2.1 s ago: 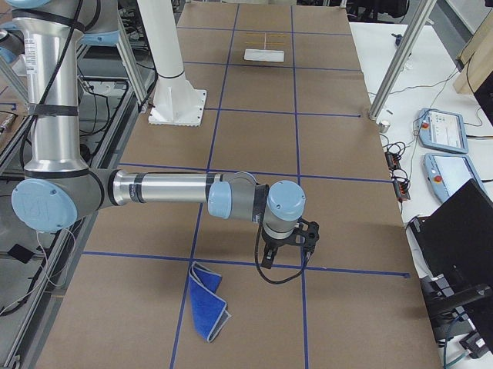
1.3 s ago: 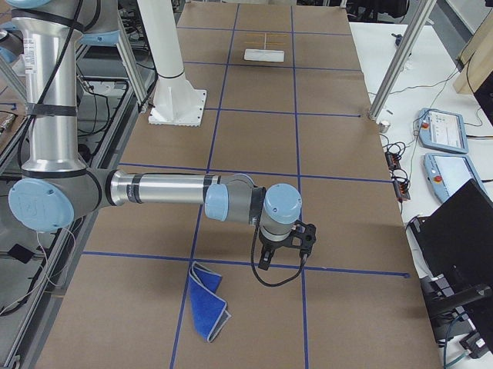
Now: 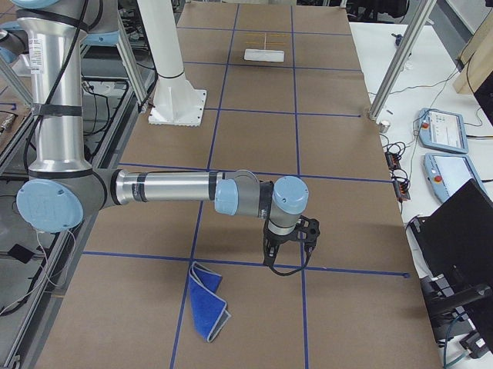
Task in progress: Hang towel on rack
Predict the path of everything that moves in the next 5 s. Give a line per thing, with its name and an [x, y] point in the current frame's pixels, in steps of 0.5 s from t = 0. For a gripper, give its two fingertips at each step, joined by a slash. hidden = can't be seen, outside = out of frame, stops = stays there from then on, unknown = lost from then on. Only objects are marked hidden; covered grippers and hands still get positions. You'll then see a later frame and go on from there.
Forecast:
blue towel: [207, 302] [207, 302] [207, 302] [207, 302] [207, 302] [207, 302] [207, 302] [207, 302] [207, 302] [207, 300] [214, 284]
robot's right gripper: [275, 234]/[269, 260] [274, 235]/[267, 261] [256, 242]/[249, 269] [224, 260]/[214, 286] [217, 269]/[206, 295] [215, 266]/[206, 290] [207, 268]/[199, 293] [200, 277]/[192, 302] [200, 279]/[193, 303] [198, 283]/[196, 289] [196, 274]/[195, 275]

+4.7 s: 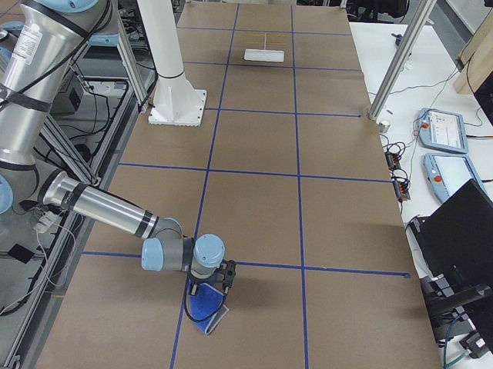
blue towel: [206, 299] [220, 273] [235, 245] [268, 196] [294, 149] [308, 122] [313, 104] [309, 96] [305, 87] [303, 87] [298, 91]
robot's left gripper: outside outside outside [305, 0]/[308, 7] [307, 25]/[313, 30] [299, 46]/[310, 49] [290, 58]/[304, 60] [282, 65]/[296, 67] [278, 64]/[293, 66] [273, 66]/[289, 67] [272, 67]/[288, 68]
robot's right gripper: [196, 281]/[196, 282] [200, 266]/[200, 267] [223, 233]/[223, 234] [259, 182]/[259, 182] [290, 132]/[289, 133] [305, 98]/[305, 99] [307, 83]/[306, 84] [297, 69]/[296, 70] [297, 66]/[296, 67] stops

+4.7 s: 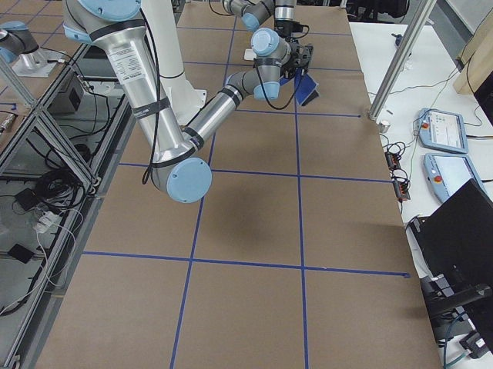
blue towel: [303, 87] [294, 95] [285, 103] [276, 112] [270, 104] [265, 96] [262, 90] [261, 88] [260, 86] [260, 87] [270, 87]
robot's left gripper: [272, 67]/[288, 68] [272, 67]/[288, 68] [279, 64]/[295, 65] [283, 62]/[299, 62] [283, 62]/[299, 62] [284, 63]/[299, 63] [283, 67]/[298, 67] [277, 73]/[287, 73] [269, 79]/[277, 81] [271, 84]/[272, 84] [273, 83]/[273, 83]
robot's right gripper: [298, 66]/[298, 66] [295, 66]/[295, 67] [279, 85]/[279, 85] [267, 95]/[267, 96] [264, 80]/[264, 81] [256, 80]/[257, 81] [253, 76]/[253, 76] stops

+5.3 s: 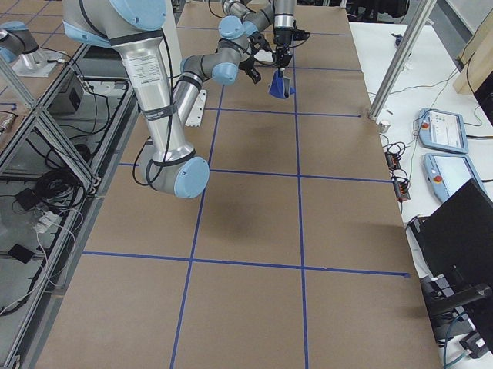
blue towel: [280, 86] [283, 72] [286, 58] [286, 45] [285, 35] [279, 35] [273, 37] [269, 38] [267, 40] stops
robot's left gripper: [279, 79]/[279, 79] [293, 64]/[293, 64] [289, 44]/[290, 44] [290, 28]/[291, 28] [292, 22]/[292, 22] [288, 27]/[288, 27] [279, 25]/[279, 25] [272, 24]/[272, 24] [270, 24]/[270, 24] stops
robot's right gripper: [249, 74]/[255, 81] [255, 88]/[266, 102] [274, 118]/[285, 131] [284, 144]/[292, 161] [287, 152]/[293, 171] [288, 151]/[293, 170] [290, 148]/[295, 166] [290, 146]/[295, 165] [291, 145]/[296, 163] [292, 141]/[297, 159] [292, 139]/[297, 158]

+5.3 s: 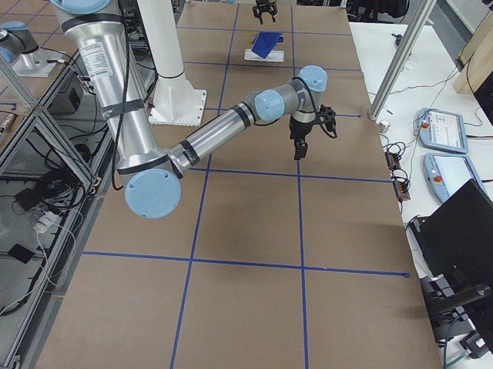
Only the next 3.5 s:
robot's left gripper: [263, 26]/[274, 24] [268, 17]/[276, 19] [274, 7]/[277, 13] outside/[280, 7] outside/[284, 8] outside/[282, 4] stops
robot's right gripper: [292, 140]/[297, 159] [296, 151]/[299, 170] [299, 187]/[298, 210] [287, 212]/[285, 237] [277, 229]/[274, 255] [276, 234]/[273, 261] stops

